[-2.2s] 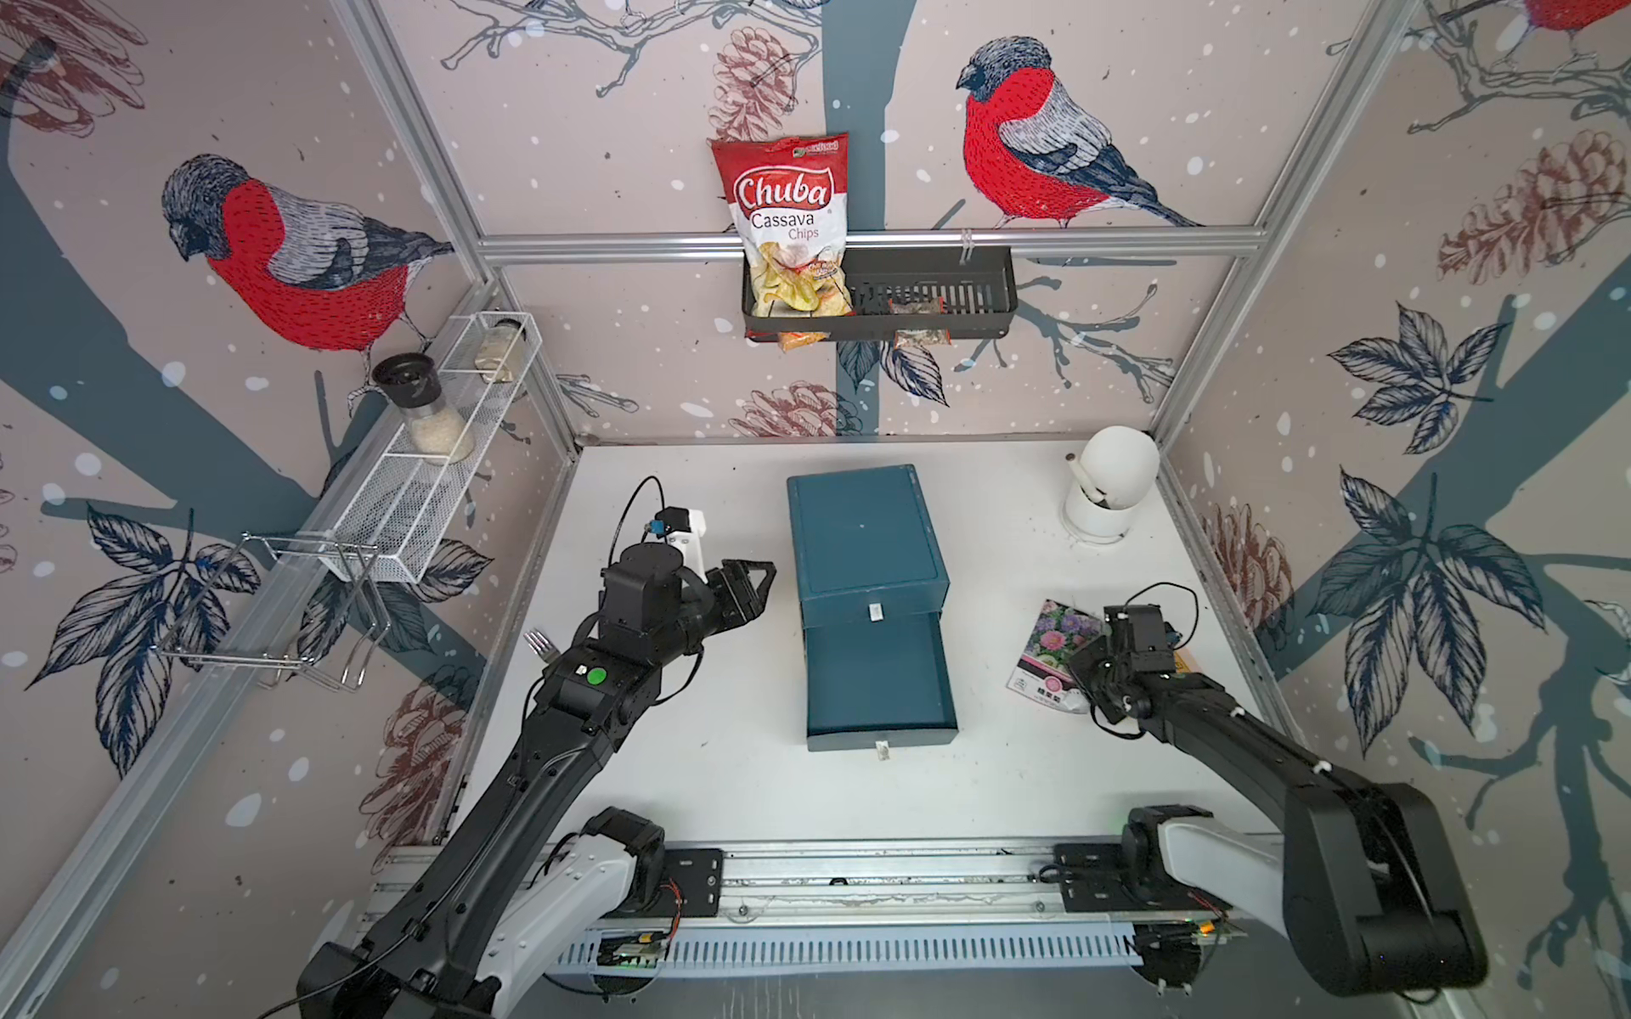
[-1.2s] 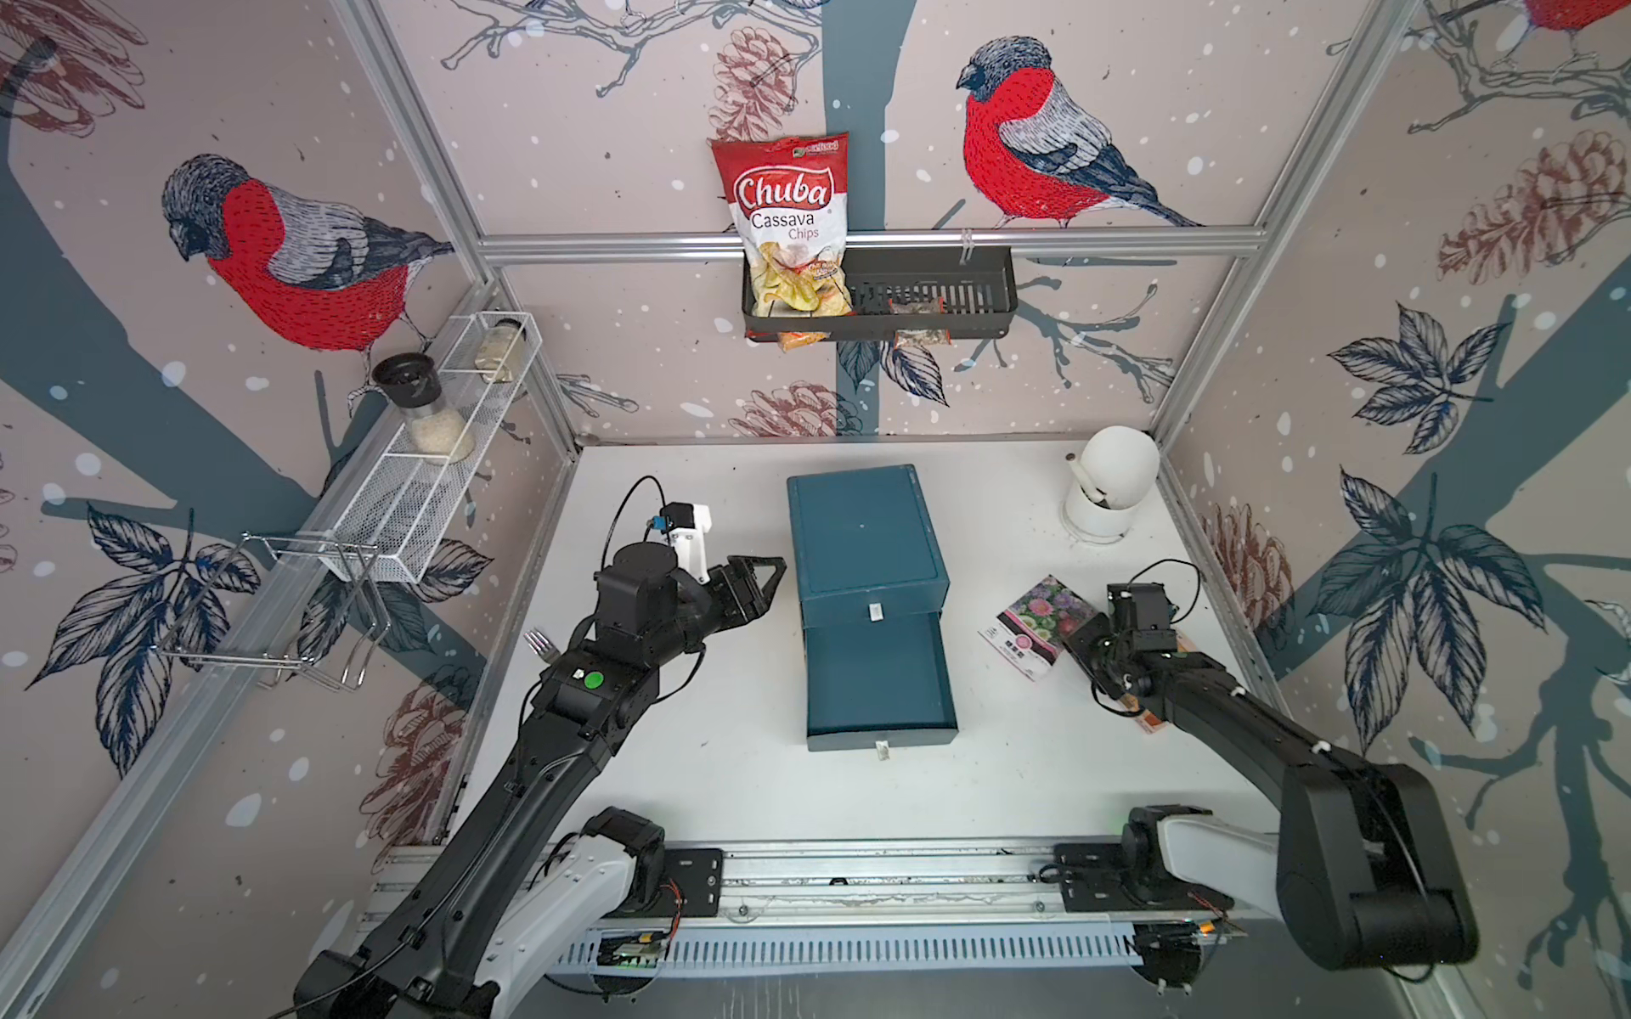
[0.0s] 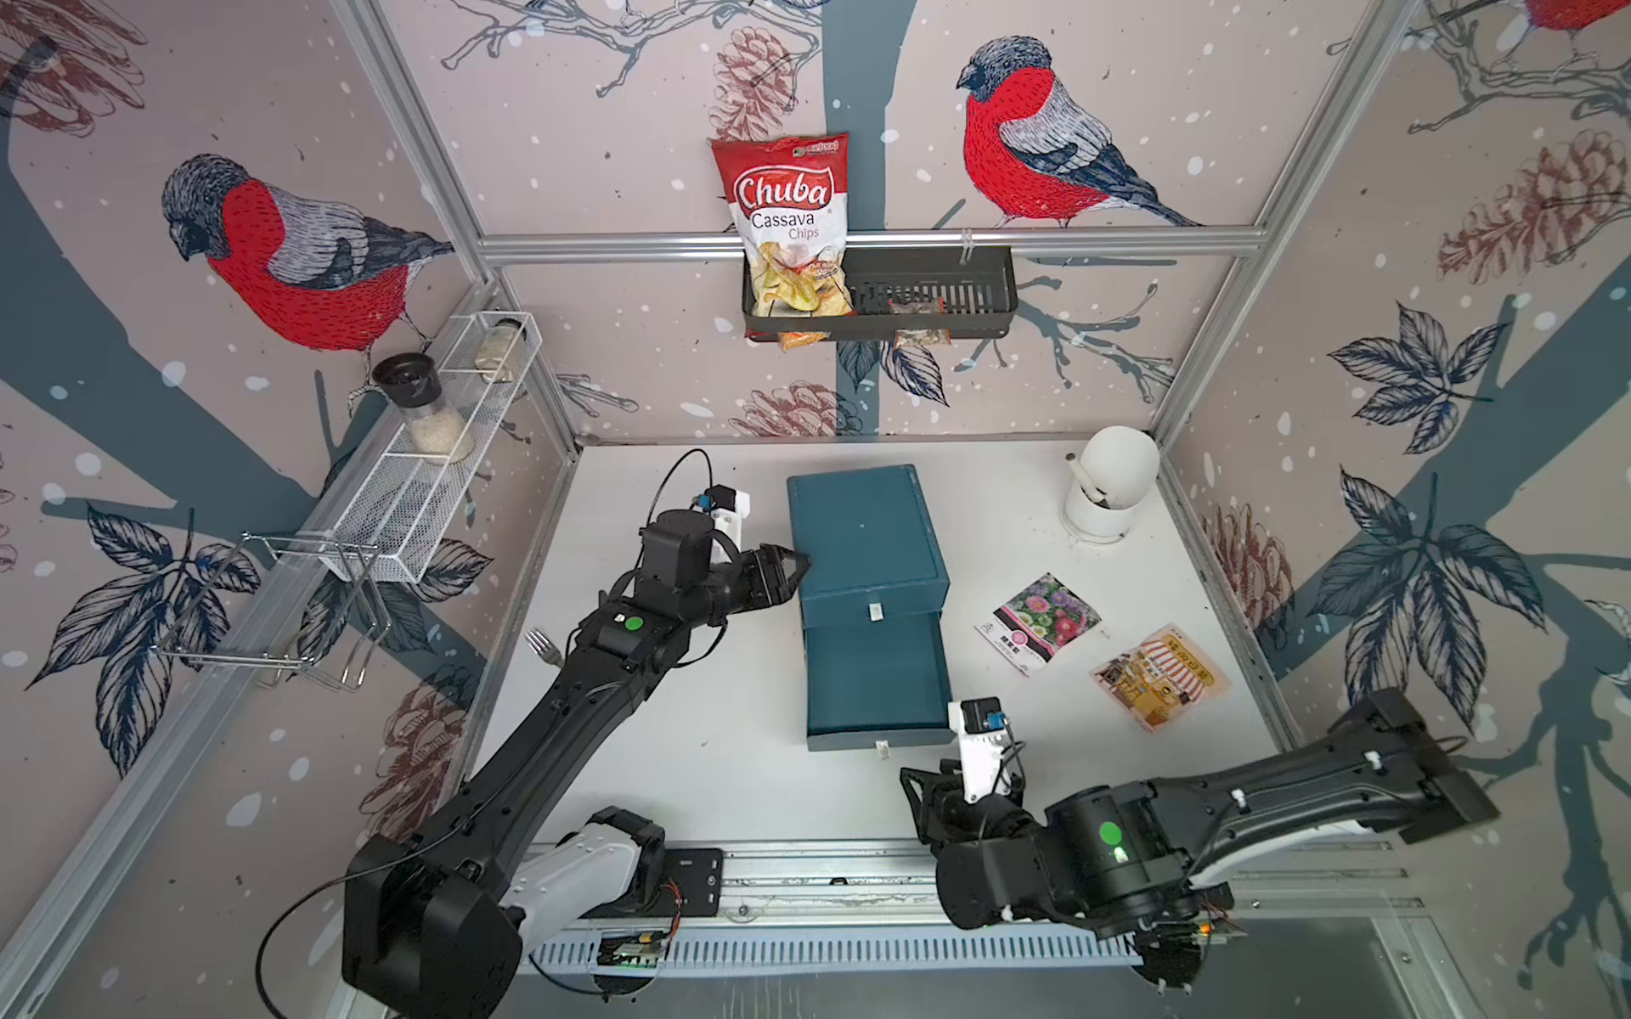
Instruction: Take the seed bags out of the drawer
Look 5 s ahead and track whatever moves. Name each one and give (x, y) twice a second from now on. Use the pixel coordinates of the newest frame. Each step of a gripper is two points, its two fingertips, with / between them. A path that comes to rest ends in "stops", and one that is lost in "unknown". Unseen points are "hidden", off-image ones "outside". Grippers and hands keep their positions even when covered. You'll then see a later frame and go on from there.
teal drawer: (879, 678) (877, 673) (875, 669) (874, 638) (873, 601) (871, 583) stops
robot's left gripper: (780, 566)/(809, 560) (799, 565)/(821, 562) (793, 560)/(815, 559) (796, 559)/(817, 559) (801, 557)/(821, 558) (801, 558)/(820, 559) (800, 560)/(819, 562) (797, 564)/(822, 565) (784, 559)/(812, 560) (792, 620)/(823, 619) (793, 664)/(816, 665)
robot's right gripper: (902, 775)/(940, 766) (873, 762)/(908, 761) (871, 740)/(905, 740) (864, 708)/(898, 706) (864, 653)/(891, 654) (872, 631)/(898, 632) (864, 632)/(902, 634) (853, 667)/(894, 663) (903, 679)/(943, 680) (938, 686)/(973, 690) (968, 683)/(1000, 694)

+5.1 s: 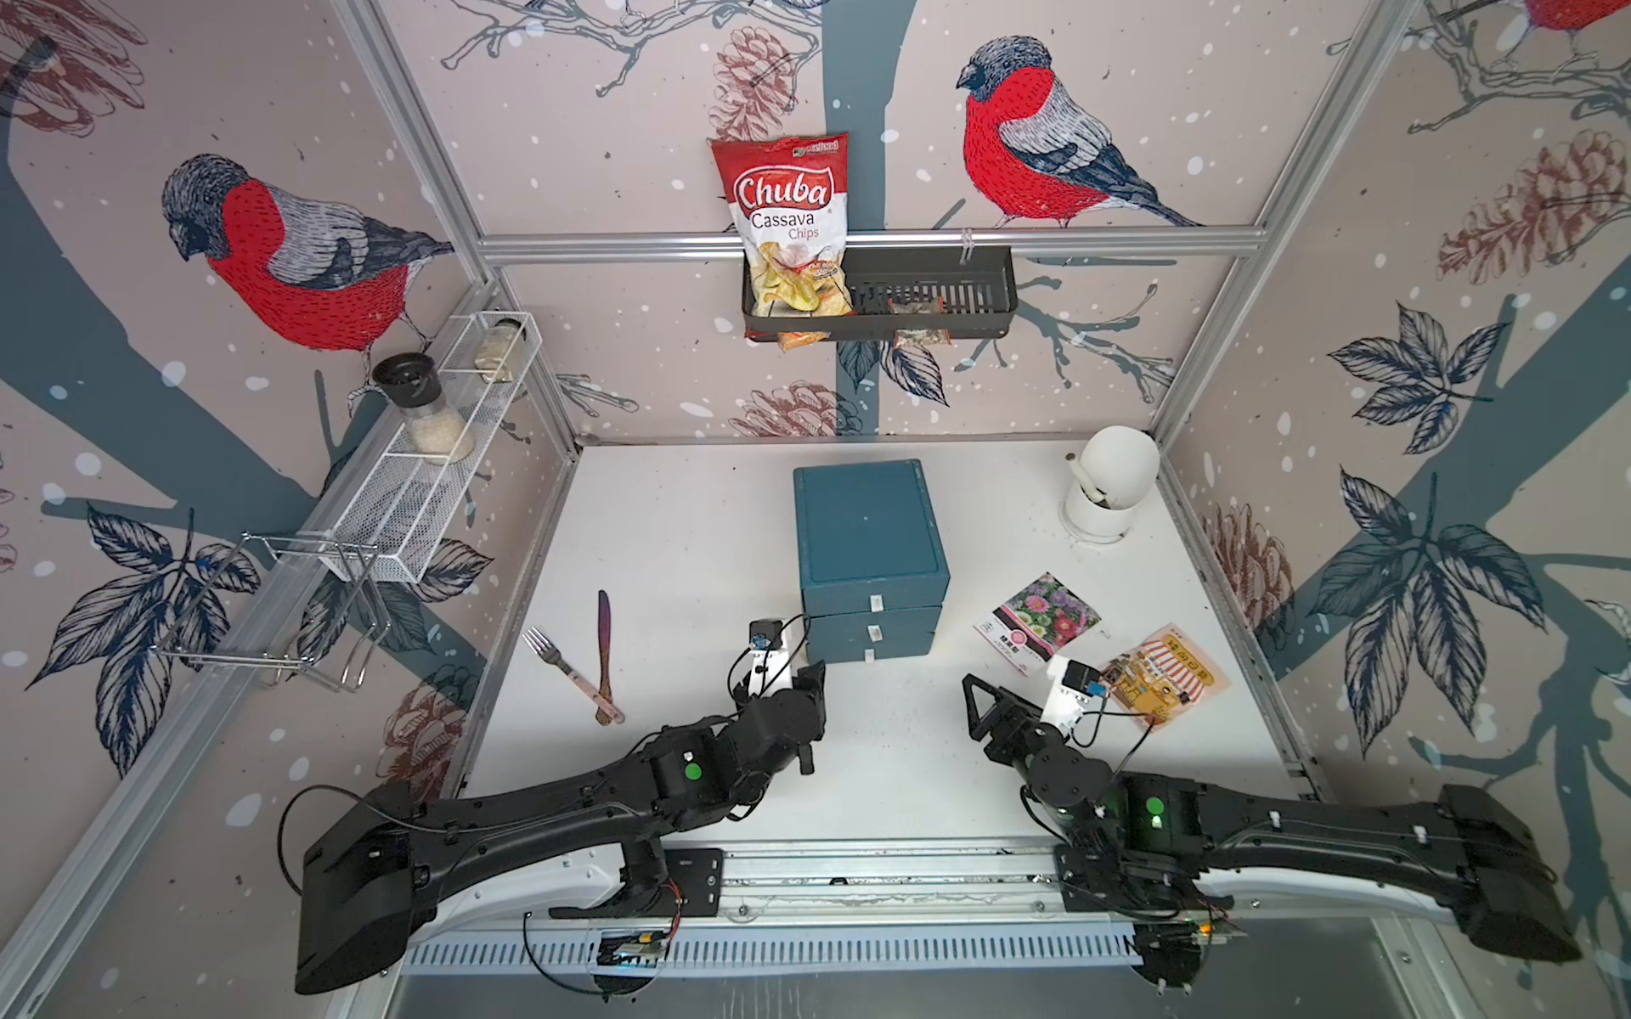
robot's left gripper: (789, 663)/(822, 665) (738, 618)/(794, 609) (682, 584)/(749, 565) (728, 581)/(782, 566) (761, 574)/(804, 564) (779, 566)/(815, 559) stops
robot's right gripper: (966, 679)/(997, 691) (913, 659)/(954, 671) (875, 654)/(924, 661) (883, 666)/(929, 673) (878, 678)/(914, 683) (871, 692)/(897, 697) (873, 680)/(884, 684) (873, 668)/(886, 678) (867, 658)/(877, 666) stops

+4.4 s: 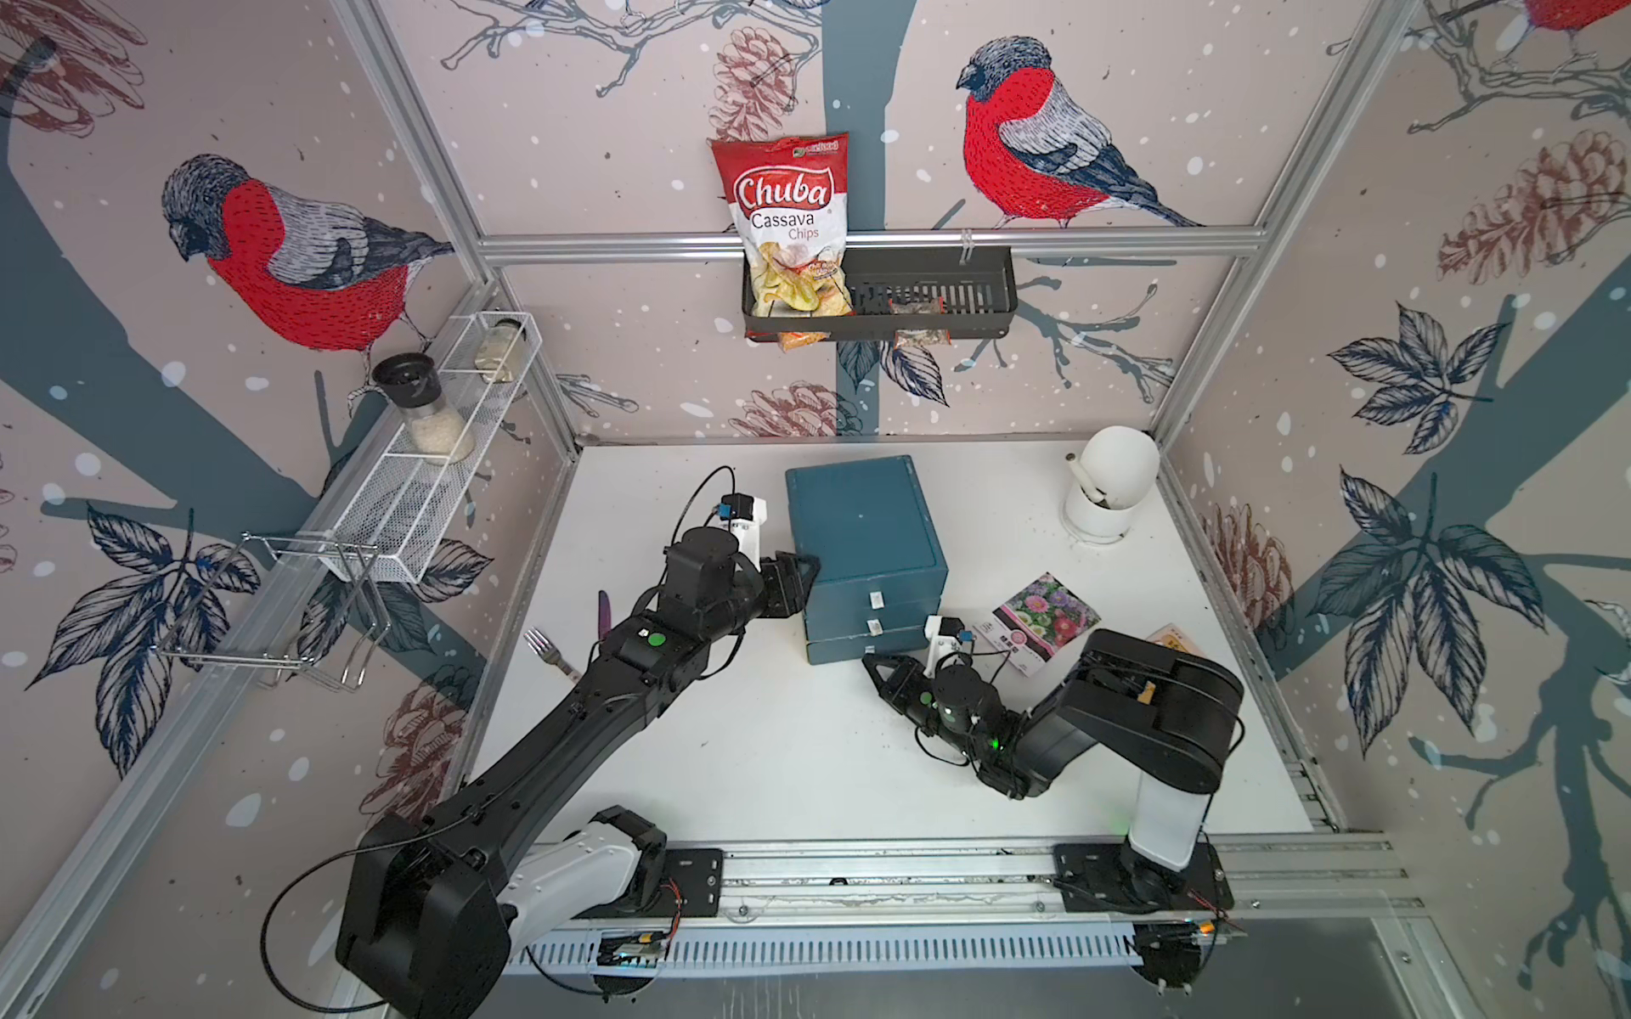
green seed bag: hidden hidden hidden (848, 622) (849, 658) (853, 683) stops
teal drawer: (866, 594) (866, 594) (865, 604) (864, 622) (867, 662) (872, 687) stops
robot's left gripper: (786, 565)/(817, 564) (786, 565)/(817, 564) (787, 565)/(817, 564) (791, 553)/(821, 549) (795, 546)/(823, 540) (788, 557)/(820, 550) (783, 559)/(820, 552) (760, 584)/(798, 577) (759, 659)/(790, 648) (785, 705)/(813, 696) (785, 707)/(813, 698)
robot's right gripper: (865, 657)/(869, 660) (869, 653)/(875, 659) (874, 652)/(875, 653) (866, 683)/(868, 684) (872, 728)/(876, 729) (878, 757)/(881, 757) (863, 759)/(907, 758) (868, 680)/(927, 683) (865, 690)/(916, 693) (853, 699)/(895, 703) (853, 684)/(901, 689)

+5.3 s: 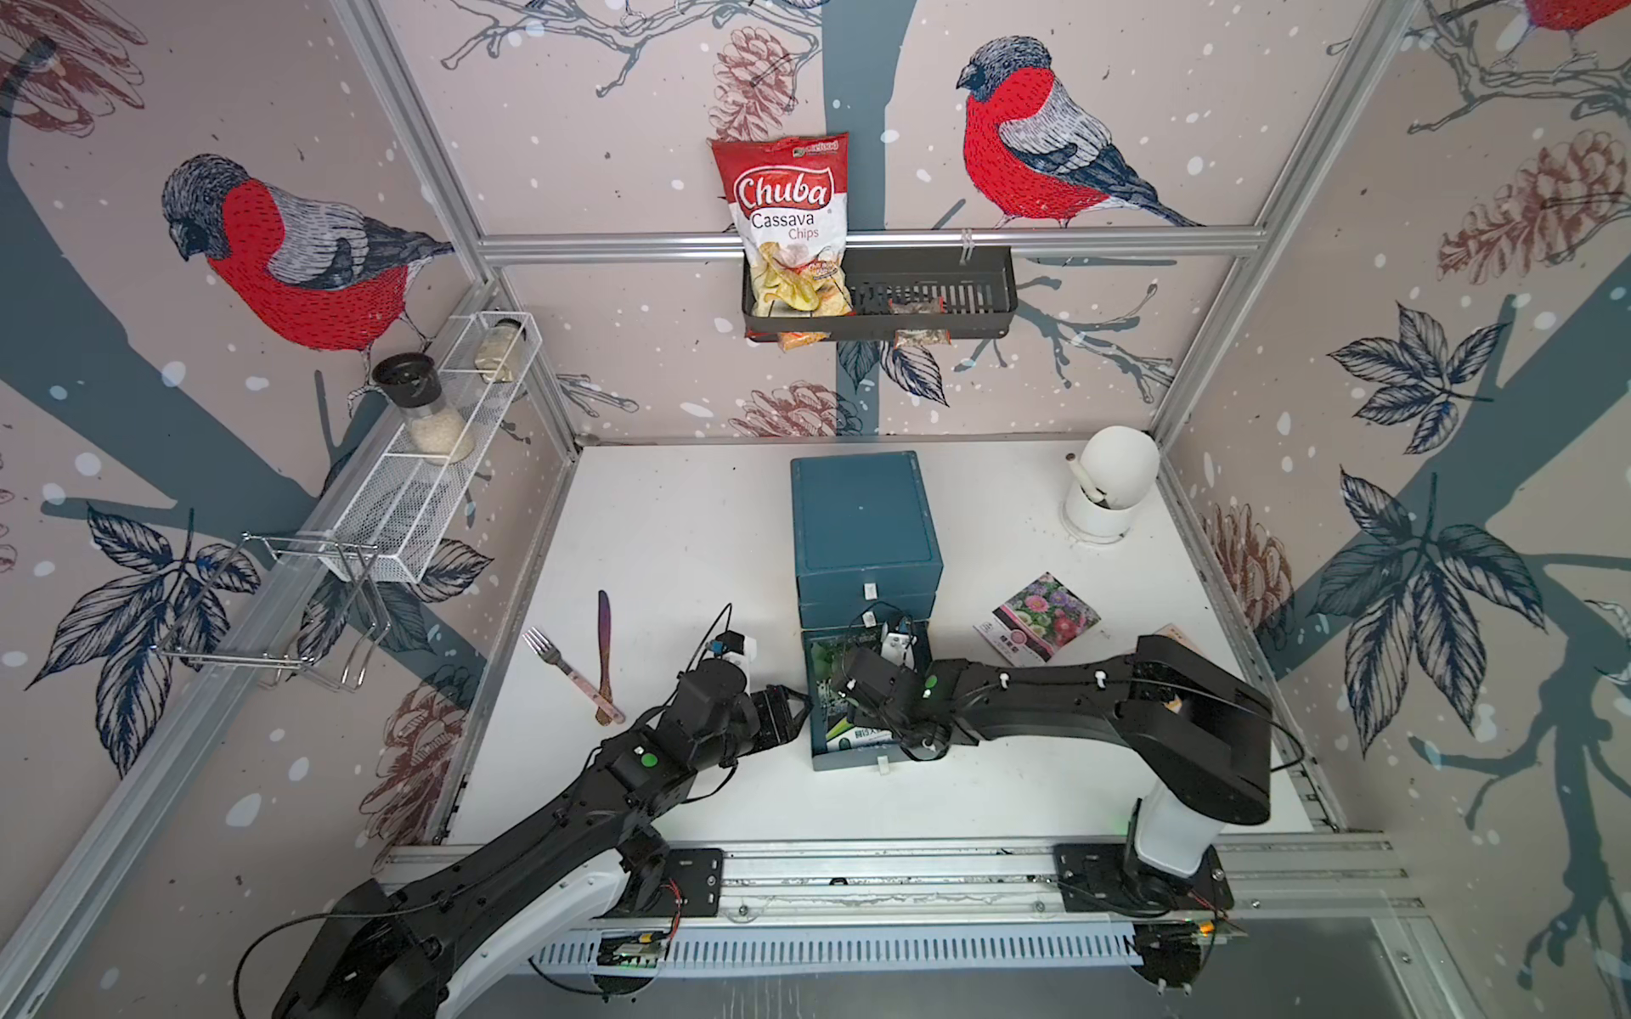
pink flower seed bag: (1037, 622) (1037, 622) (1037, 622) (1037, 622) (1037, 622) (1037, 622) (1038, 620) (1054, 592) stops
green seed bag: (854, 693) (854, 693) (851, 690) (854, 693) (887, 693) (1029, 665) (1025, 731) (1040, 686) stops
robot's left gripper: (784, 712)/(812, 702) (786, 718)/(812, 708) (786, 717)/(812, 707) (788, 701)/(816, 690) (766, 605)/(803, 592) (782, 542)/(821, 532) (775, 543)/(814, 534) (772, 546)/(810, 536) (774, 545)/(812, 536) stops
robot's right gripper: (855, 694)/(895, 698) (855, 693)/(865, 695) (857, 688)/(859, 689) (858, 689)/(860, 689) (903, 694)/(906, 694) (1043, 671)/(1045, 673) (1032, 738)/(1035, 739) (1051, 693)/(1053, 694) (1039, 690)/(1054, 699) (942, 733)/(994, 733) (865, 792)/(916, 777)

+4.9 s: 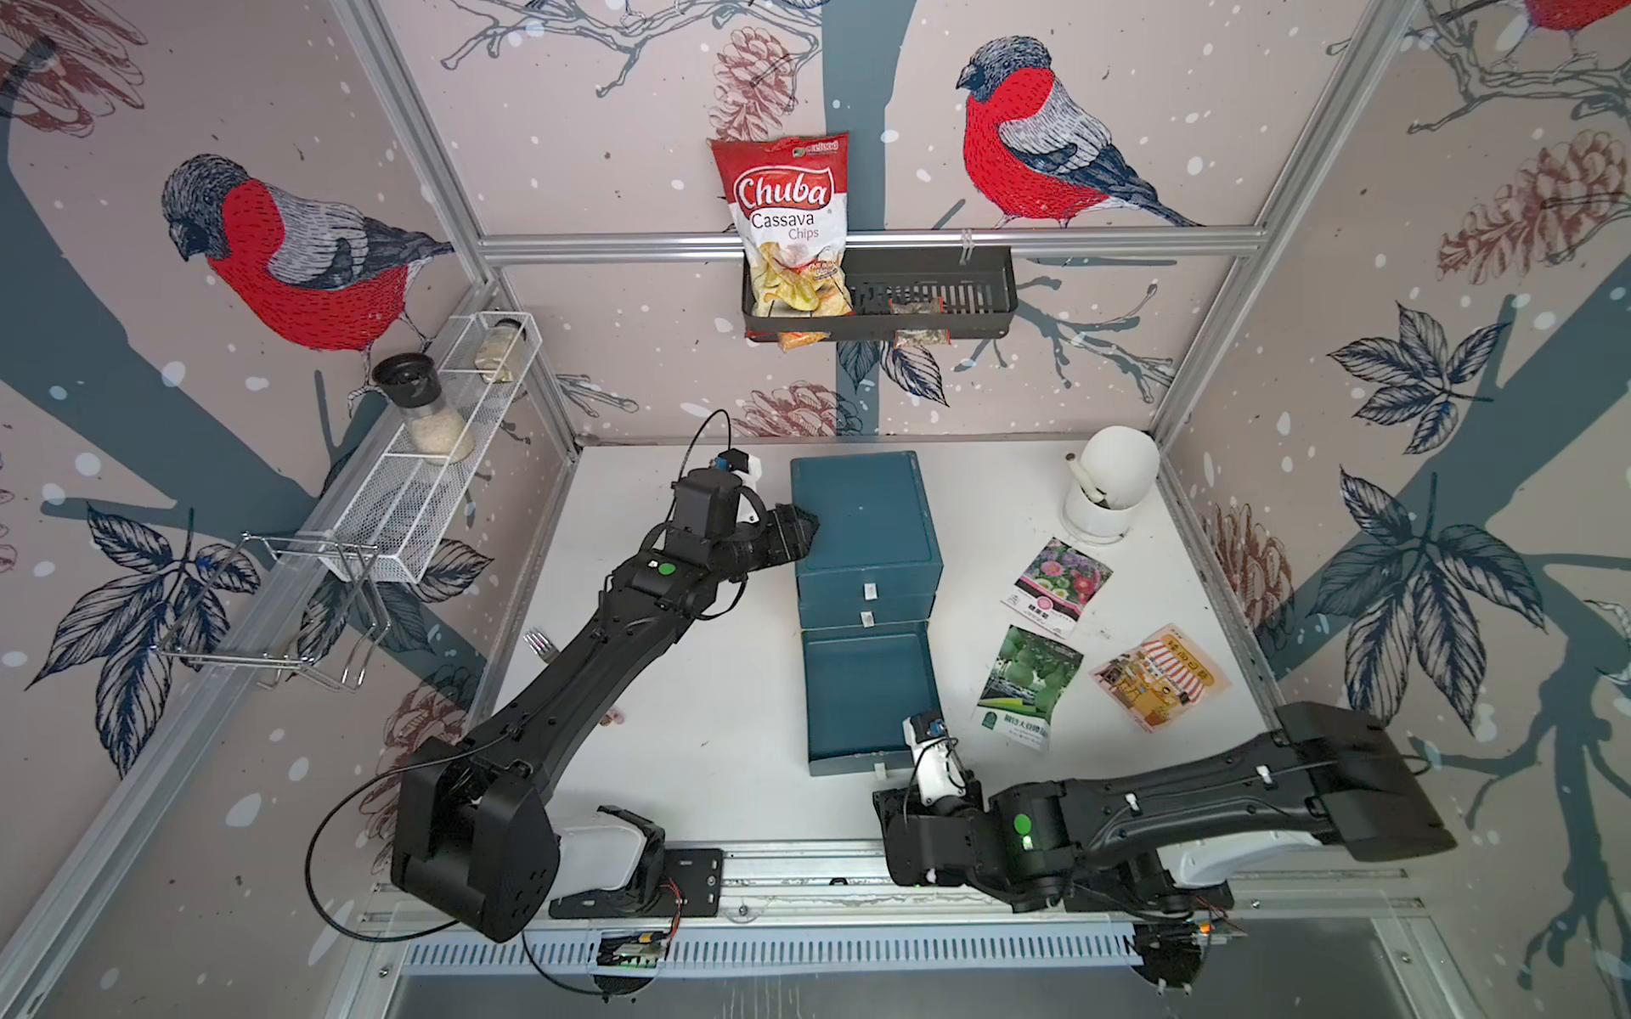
teal drawer: (874, 698) (872, 678) (870, 658) (868, 637) (865, 614) (861, 599) (856, 586) stops
robot's left gripper: (780, 530)/(817, 520) (778, 539)/(811, 531) (776, 544)/(809, 537) (776, 545)/(808, 540) (775, 546)/(807, 542) (775, 548)/(807, 545) (775, 551)/(807, 549) (740, 498)/(788, 492) (632, 554)/(696, 530) (570, 612)/(628, 576) (598, 569)/(657, 552)
robot's right gripper: (875, 799)/(927, 784) (844, 771)/(894, 758) (814, 748)/(864, 733) (823, 711)/(873, 702) (814, 678)/(865, 669) (807, 661)/(856, 649) (799, 653)/(847, 641) (817, 632)/(892, 619) (1029, 578)/(1101, 600) (1131, 601)/(1192, 643) (1159, 600)/(1218, 643)

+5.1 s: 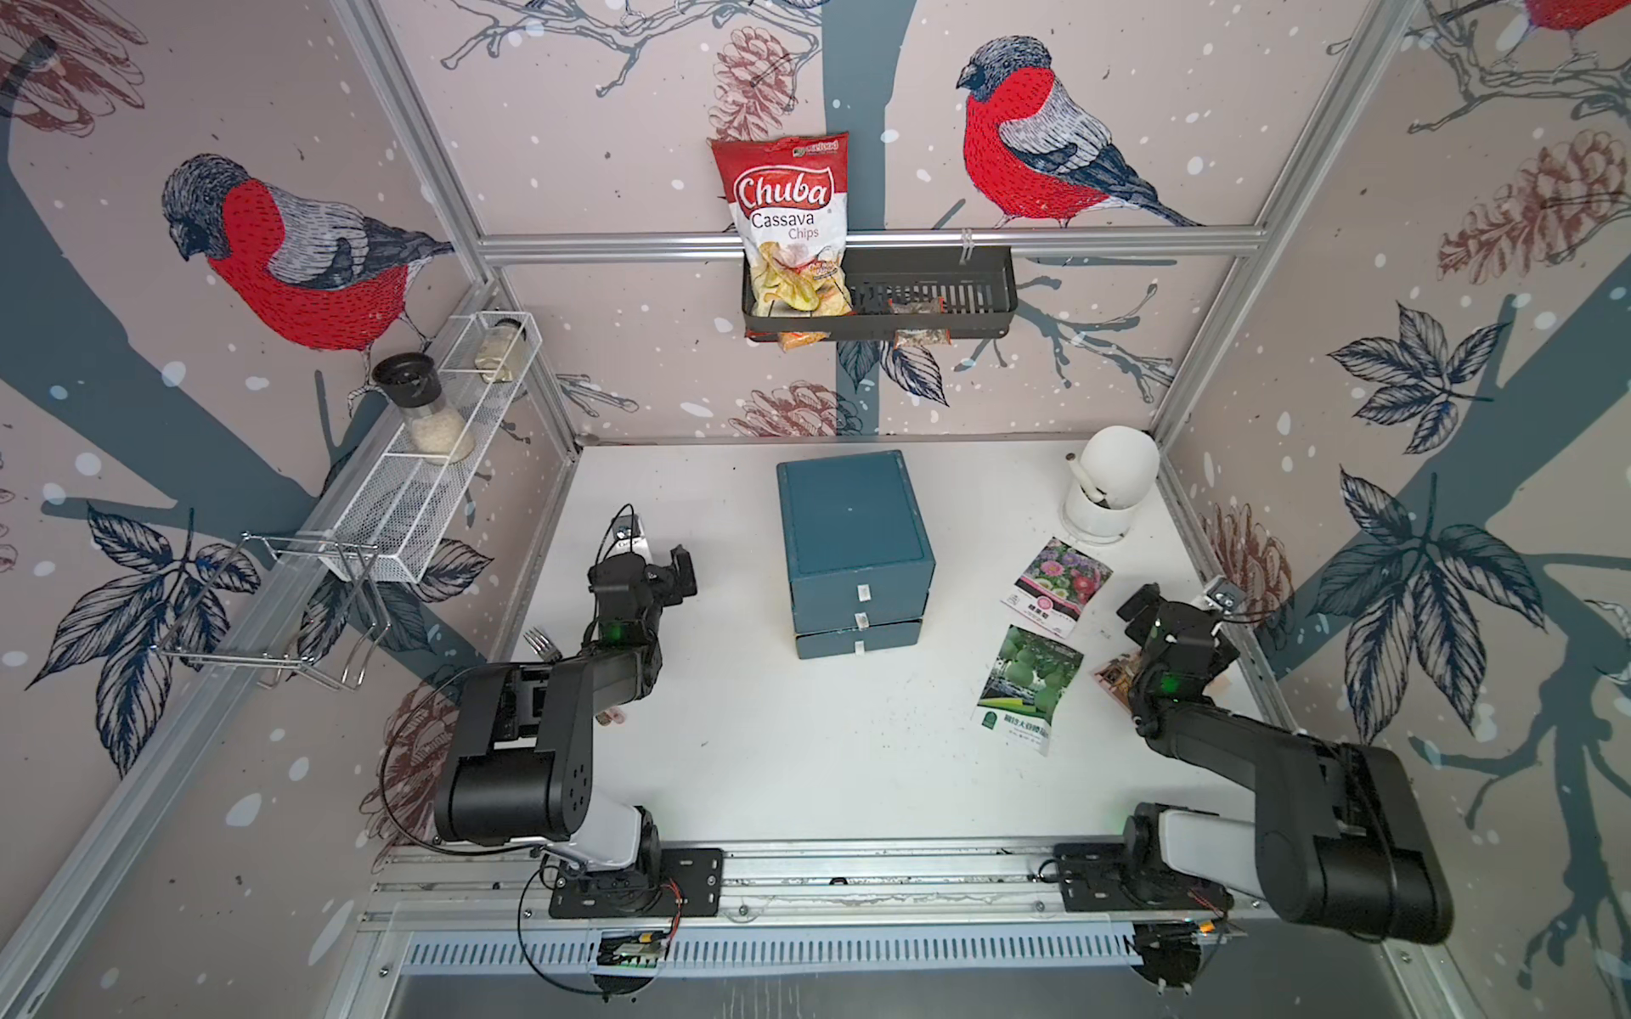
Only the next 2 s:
robot's right gripper: (1153, 589)/(1212, 630) (1103, 565)/(1165, 587) stops

